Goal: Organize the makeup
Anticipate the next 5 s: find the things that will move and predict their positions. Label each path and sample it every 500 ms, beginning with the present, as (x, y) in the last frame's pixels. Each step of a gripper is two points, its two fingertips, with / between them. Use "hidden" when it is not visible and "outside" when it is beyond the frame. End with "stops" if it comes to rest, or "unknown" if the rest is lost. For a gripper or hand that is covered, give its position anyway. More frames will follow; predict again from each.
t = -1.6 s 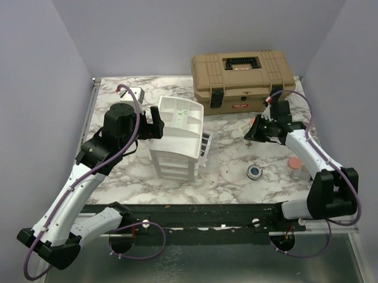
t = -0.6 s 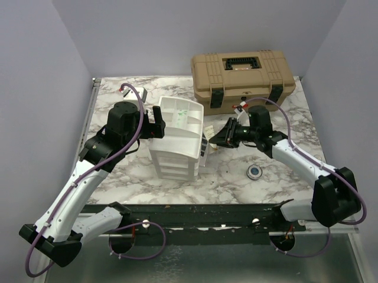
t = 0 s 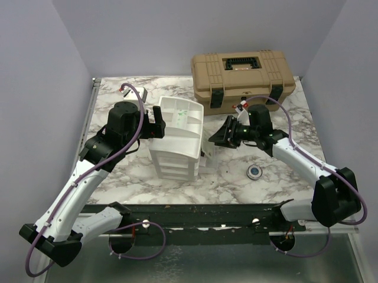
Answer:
robot's right gripper: (209, 140)/(215, 143) (204, 136)/(206, 137) (204, 139)/(206, 140) (199, 139)/(201, 139) (199, 142)/(202, 141) (203, 133)/(208, 133) (236, 128)/(253, 131) (249, 129)/(265, 135) (249, 122)/(264, 128) (253, 115)/(265, 122) (254, 116)/(263, 121)

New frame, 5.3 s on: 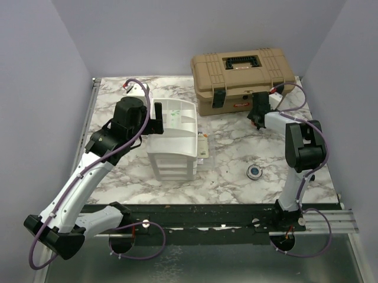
round peach powder puff: (256, 122) hidden (250, 139) (243, 147) (243, 149) (236, 140) (219, 132) (204, 139) stops
robot's left gripper: (138, 119)/(161, 120) (136, 121)/(159, 121) (134, 125)/(157, 125) (135, 125)/(158, 126) (135, 125)/(158, 126) (137, 125)/(160, 126) (139, 126)/(160, 127) (139, 125)/(160, 126) stops
robot's right gripper: (254, 118)/(262, 123) (254, 127)/(259, 129) (248, 142)/(253, 144) (243, 148)/(251, 150) (246, 148)/(246, 148) (238, 140)/(238, 140) (220, 132)/(220, 132) (205, 139)/(205, 139) (206, 140)/(206, 140) (207, 137)/(212, 136) (223, 131)/(231, 130)

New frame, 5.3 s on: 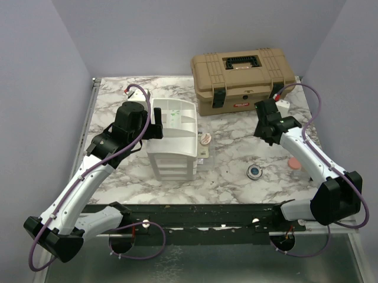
round pink powder puff: (294, 163) (294, 163) (294, 163) (294, 163) (294, 163) hidden hidden (294, 163) (293, 161) (288, 154) (266, 144)
robot's left gripper: (141, 124)/(161, 125) (142, 124)/(162, 125) (140, 124)/(160, 125) (139, 124)/(160, 124) (141, 126)/(161, 126) (143, 121)/(163, 122) (143, 121)/(163, 122) (143, 120)/(163, 120) (144, 119)/(165, 120) (146, 119)/(166, 120) (143, 117)/(164, 118)
robot's right gripper: (262, 135)/(275, 139) (270, 146)/(288, 154) (266, 148)/(283, 157) (267, 150)/(284, 159) (273, 156)/(291, 166) (280, 156)/(296, 170) (284, 153)/(300, 166) (286, 156)/(301, 169) (284, 151)/(300, 163) (278, 145)/(294, 154) (257, 137)/(273, 143)

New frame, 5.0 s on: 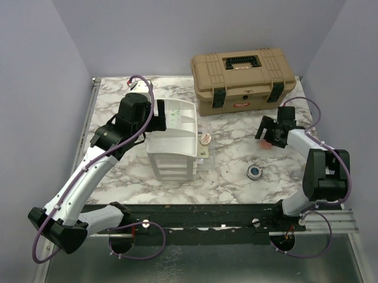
round pink powder puff: (266, 144) (266, 143) (264, 143) (253, 143) (236, 137) (216, 130) (205, 142) (203, 149) stops
robot's left gripper: (144, 117)/(164, 118) (139, 119)/(161, 120) (138, 122)/(159, 122) (138, 122)/(159, 122) (141, 124)/(162, 124) (144, 125)/(164, 125) (144, 125)/(165, 126) (145, 125)/(165, 126) (145, 126)/(165, 126) (146, 126)/(164, 126) (141, 127)/(160, 127)
robot's right gripper: (257, 137)/(273, 143) (261, 133)/(278, 139) (257, 142)/(271, 146) (250, 144)/(260, 147) (233, 140)/(243, 141) (214, 132)/(223, 131) (201, 147)/(211, 143) (199, 145)/(212, 141) (203, 140)/(214, 137) (217, 138)/(227, 139) (222, 139)/(230, 143)

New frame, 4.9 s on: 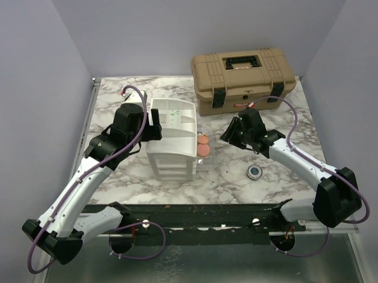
white drawer organizer: (172, 139) (172, 139) (172, 139) (173, 138) (178, 136) (179, 135) (179, 135) (179, 135) (179, 135) (188, 135) (189, 135)
clear plastic drawer: (204, 149) (204, 149) (198, 149) (196, 150) hidden hidden hidden hidden hidden hidden hidden
round peach powder puff: (203, 139) (203, 139) (194, 140) hidden hidden hidden hidden hidden hidden hidden hidden
round pink powder puff: (203, 150) (203, 150) (194, 150) hidden hidden hidden hidden hidden hidden hidden hidden
robot's left gripper: (141, 127)/(160, 127) (141, 128)/(160, 128) (147, 132)/(165, 132) (156, 131)/(173, 133) (163, 127)/(179, 129) (158, 125)/(177, 127) (124, 127)/(144, 120) (126, 154)/(134, 145) (147, 155)/(153, 146) (162, 154)/(168, 146) (159, 157)/(165, 149)
robot's right gripper: (222, 137)/(230, 141) (215, 145)/(222, 148) (205, 146)/(211, 149) (202, 143)/(208, 146) (202, 145)/(207, 148) (208, 143)/(214, 146) (210, 148)/(216, 152) (211, 149)/(216, 152) stops

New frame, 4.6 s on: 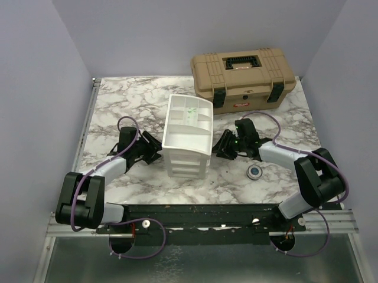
robot's left gripper: (161, 154)/(167, 146) (162, 156)/(167, 150) (168, 155)/(172, 151) (169, 154)/(173, 150) (171, 156)/(175, 152) (167, 150)/(167, 150) (176, 154)/(176, 154) (174, 153)/(174, 153) (171, 153)/(171, 153) (168, 148)/(168, 148) (163, 139)/(165, 138)
robot's right gripper: (211, 151)/(216, 155) (211, 151)/(217, 155) (213, 151)/(219, 155) (215, 142)/(221, 145) (211, 151)/(217, 153) (210, 151)/(217, 153) (210, 150)/(217, 153) (213, 150)/(220, 152) (213, 148)/(219, 150) stops

